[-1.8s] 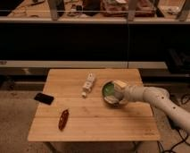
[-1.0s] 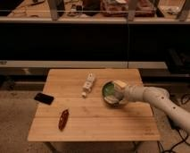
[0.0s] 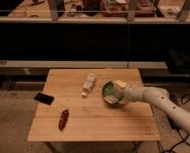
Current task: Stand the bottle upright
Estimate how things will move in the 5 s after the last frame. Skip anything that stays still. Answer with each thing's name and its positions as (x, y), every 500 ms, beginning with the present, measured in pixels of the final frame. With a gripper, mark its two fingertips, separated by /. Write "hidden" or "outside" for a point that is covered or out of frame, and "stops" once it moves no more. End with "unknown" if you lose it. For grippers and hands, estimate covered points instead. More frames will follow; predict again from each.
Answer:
robot's right gripper: (118, 99)/(112, 82) (118, 98)/(109, 81) (112, 88)/(95, 77) (105, 79)/(85, 73) (99, 78)/(79, 74) (98, 81)/(79, 76) (95, 85)/(77, 81) (91, 88)/(74, 84) (89, 90)/(72, 85) (90, 92)/(74, 87) (91, 93)/(75, 88)

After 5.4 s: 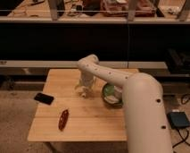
white plastic bottle: (89, 85) (89, 85) (88, 85) (87, 85) (87, 85) (85, 85) (84, 86) (86, 89) (87, 93) (87, 97) (88, 100)
robot's right gripper: (92, 93)/(75, 89) (93, 95)/(76, 90) (89, 94)/(80, 91) (87, 92)/(80, 90) (86, 93)/(78, 91) (85, 93)/(77, 91) (84, 94)/(76, 92) (86, 95)/(77, 93) (89, 96)/(79, 96) (90, 99)/(79, 100) (91, 103)/(81, 104)

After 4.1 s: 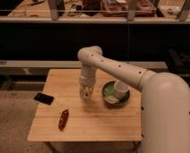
white plastic bottle: (87, 94) (87, 98) (88, 101) (88, 104) (88, 104) (88, 104) (88, 106) stops
robot's right gripper: (89, 97)/(79, 96) (90, 100)/(80, 101) (92, 103)/(81, 104) (93, 102)/(83, 104) (94, 102)/(82, 104) (94, 102)/(82, 104) (94, 102)/(82, 104) (94, 101)/(84, 104) (98, 99)/(78, 105) (98, 99)/(77, 105) (97, 89)/(76, 89)

